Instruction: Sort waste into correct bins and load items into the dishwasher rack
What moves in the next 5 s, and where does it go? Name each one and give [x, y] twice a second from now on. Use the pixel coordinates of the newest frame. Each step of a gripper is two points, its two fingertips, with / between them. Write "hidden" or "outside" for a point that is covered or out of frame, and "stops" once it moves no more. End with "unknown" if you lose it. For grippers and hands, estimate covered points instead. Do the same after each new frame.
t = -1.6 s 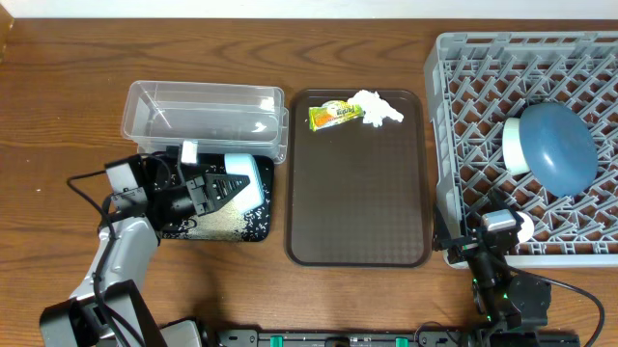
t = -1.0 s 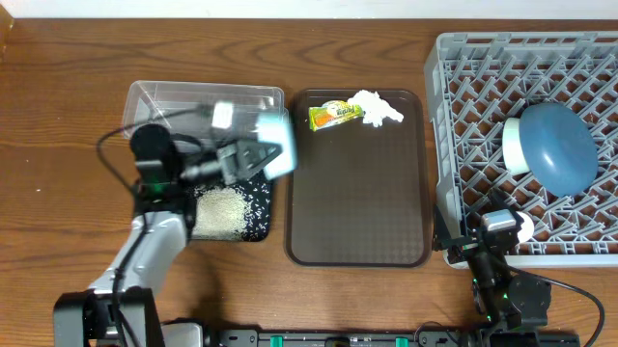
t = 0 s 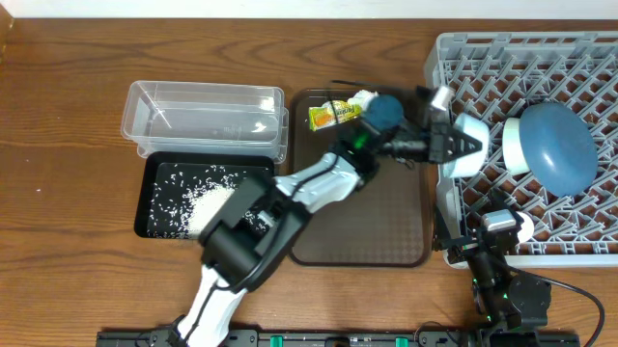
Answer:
crumpled white tissue: [375, 108] [375, 108] [375, 108] hidden [375, 108] [375, 108] [377, 109] [373, 106] [316, 99] [274, 123] [251, 136]
robot's left gripper: [484, 146]/[485, 146] [498, 142]/[499, 142] [473, 144]/[491, 139] [429, 112]/[446, 102] [366, 125]/[393, 115] [363, 115]/[398, 130] [363, 104]/[385, 119] [365, 125]/[366, 126] [293, 103]/[297, 104] [271, 105]/[292, 108] [332, 133]/[357, 147]

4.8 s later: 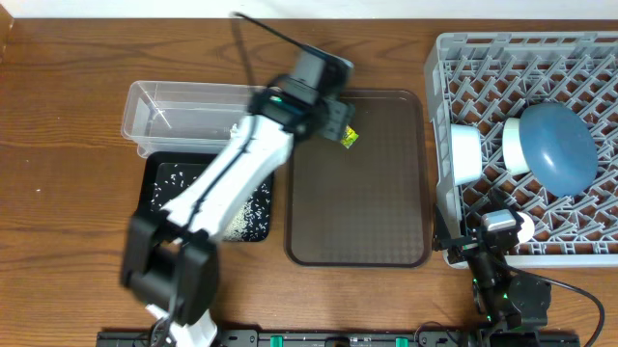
yellow-green snack wrapper: [335, 126] [336, 124] [335, 122] [337, 124] [326, 125] [293, 126] [271, 126] [234, 126] stops
robot's left gripper: [320, 108]/[348, 120] [332, 141]/[353, 152] [329, 142]/[355, 147] [326, 132]/[346, 117] [333, 139]/[334, 138] [309, 145]/[310, 145] [226, 108]/[244, 108] [188, 134]/[236, 137] [163, 164]/[224, 169] [141, 180]/[200, 176] [149, 204]/[199, 195]

